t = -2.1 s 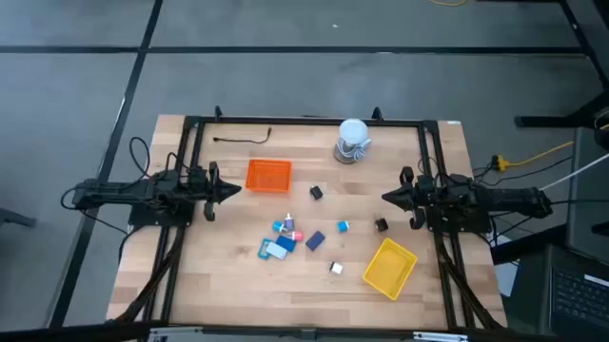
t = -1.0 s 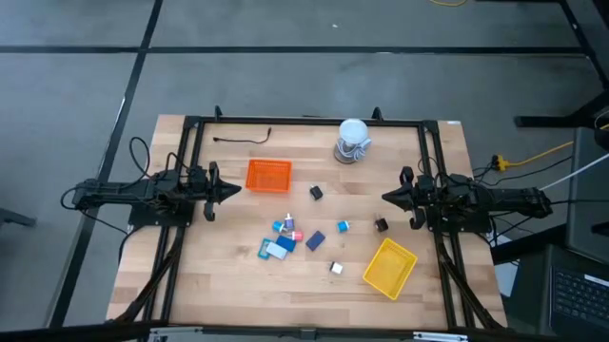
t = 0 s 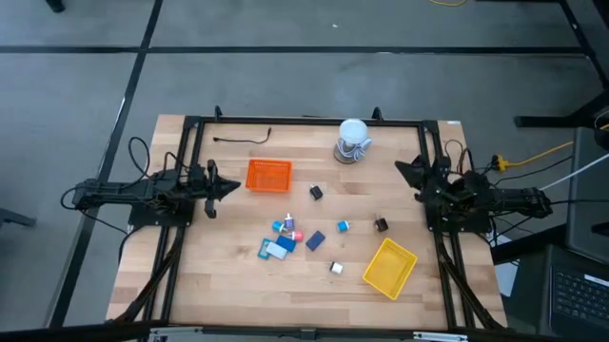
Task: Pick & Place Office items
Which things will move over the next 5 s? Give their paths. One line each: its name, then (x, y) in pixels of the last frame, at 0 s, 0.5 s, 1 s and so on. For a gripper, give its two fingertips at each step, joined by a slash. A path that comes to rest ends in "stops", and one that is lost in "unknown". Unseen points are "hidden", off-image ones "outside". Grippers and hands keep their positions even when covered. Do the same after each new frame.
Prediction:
blue wall charger: (278, 226) (278, 226) (278, 226) (278, 226) (278, 226) (278, 226) hidden hidden hidden hidden (296, 147)
purple wall charger: (289, 223) (289, 223) (289, 223) (289, 223) (289, 223) (289, 223) (289, 223) hidden hidden hidden (297, 207)
robot's left gripper: (241, 183)/(241, 183) (227, 159)/(227, 159) (231, 158)/(231, 159) (225, 150)/(224, 152) (250, 161)/(254, 171) (270, 169)/(272, 184) (277, 214)/(274, 228) (281, 220)/(278, 233) (282, 222)/(279, 235) (276, 217)/(277, 224) (309, 171)/(312, 178)
robot's right gripper: (396, 162)/(396, 162) (399, 156)/(399, 156) (398, 156)/(398, 156) (409, 150)/(406, 150) (376, 128)/(380, 122) (380, 116)/(389, 110) (379, 132)/(388, 124) (371, 135)/(379, 126) (370, 137)/(377, 128) (370, 135)/(377, 126) (369, 123)/(377, 114)

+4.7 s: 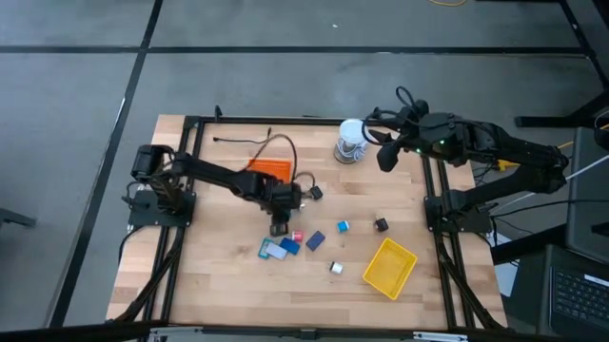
blue wall charger: hidden (296, 147) (267, 165) (256, 171) hidden (261, 177) hidden hidden hidden hidden (261, 177)
robot's left gripper: (288, 211)/(289, 218) (294, 146)/(299, 151) (267, 166)/(272, 170) (254, 171)/(259, 178) (277, 165)/(281, 173) (303, 185)/(304, 195) (300, 201)/(302, 212) (292, 201)/(296, 211) (296, 204)/(299, 214) (296, 210)/(299, 216) (347, 169)/(349, 174)
robot's right gripper: (370, 131)/(377, 121) (369, 120)/(377, 111) (369, 111)/(376, 102) (371, 98)/(380, 91) (371, 96)/(380, 89) (371, 96)/(379, 89) (364, 107)/(371, 97) stops

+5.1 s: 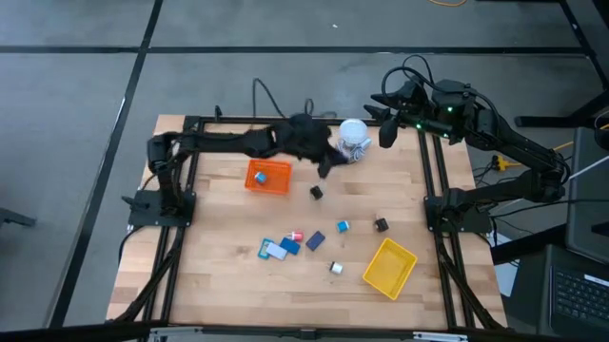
purple wall charger: hidden (281, 157) (280, 168) (279, 181) (273, 182) stops
robot's left gripper: (344, 156)/(346, 161) (284, 152)/(287, 158) (271, 173)/(274, 177) (274, 172)/(281, 181) (288, 136)/(294, 144) (257, 114)/(262, 123) (246, 121)/(251, 130) stops
robot's right gripper: (365, 106)/(371, 97) (365, 104)/(372, 96) (367, 101)/(375, 93) (359, 108)/(365, 100) (332, 141)/(338, 134) (321, 173)/(328, 167) (314, 187)/(321, 183) (311, 190)/(322, 183) (313, 198)/(322, 192) (299, 183)/(305, 180) (276, 173)/(281, 170)

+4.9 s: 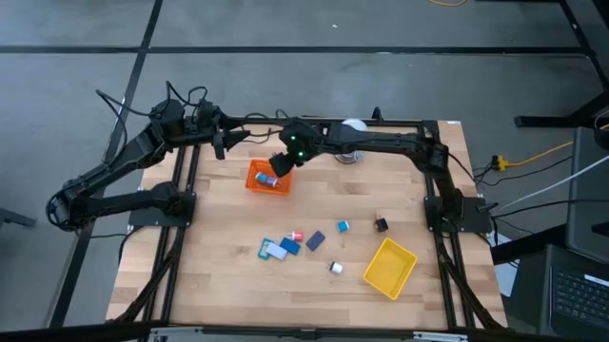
robot's left gripper: (248, 121)/(251, 131) (248, 121)/(251, 131) (248, 123)/(252, 133) (276, 155)/(279, 165) (295, 191)/(295, 192) (305, 198)/(305, 199) (310, 196)/(311, 203) (301, 222)/(302, 233) (299, 228)/(302, 241) (295, 228)/(297, 241) (297, 229)/(299, 236)
robot's right gripper: (275, 167)/(281, 164) (268, 178)/(280, 172) (263, 154)/(270, 149) (273, 142)/(273, 141) (289, 124)/(289, 123) (379, 102)/(379, 100) (379, 140)/(379, 139) (387, 141)/(387, 140) stops

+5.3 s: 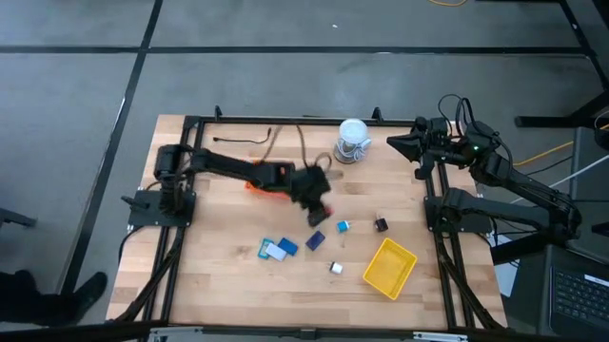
pink wall charger: (325, 211) (294, 160) (269, 172) hidden (259, 184) (259, 184) hidden hidden hidden (259, 184) (259, 184)
blue wall charger: (343, 226) (343, 226) (343, 226) (343, 226) (343, 226) (343, 226) hidden hidden hidden (367, 195) (367, 177)
robot's left gripper: (327, 209)/(330, 215) (295, 160)/(299, 164) (262, 176)/(266, 180) (271, 166)/(278, 174) (310, 171)/(315, 183) (338, 192)/(343, 205) (339, 213)/(345, 225) (340, 220)/(346, 232) (338, 222)/(341, 228) (362, 202)/(365, 206) (369, 178)/(371, 182)
robot's right gripper: (387, 141)/(387, 139) (389, 136)/(389, 135) (390, 129)/(390, 128) (390, 126)/(390, 126) (389, 125)/(389, 124) (398, 115)/(398, 114) (396, 122)/(396, 121) (395, 125)/(395, 123) (394, 124)/(394, 123) (395, 122)/(396, 121) (398, 119)/(398, 118)

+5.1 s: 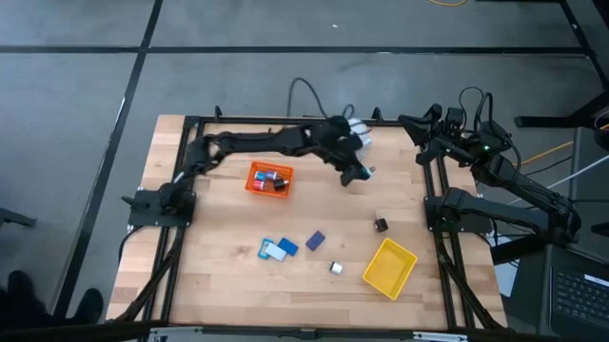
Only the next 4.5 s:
blue wall charger: (366, 173) (295, 162) (260, 183) (263, 182) (269, 190) stops
robot's left gripper: (366, 172)/(367, 177) (296, 164)/(298, 168) (261, 185)/(264, 189) (264, 183)/(267, 188) (270, 191)/(272, 195) (280, 180)/(284, 191) (319, 169)/(320, 184) (334, 205)/(328, 220) (341, 243)/(339, 259) (341, 253)/(339, 270)

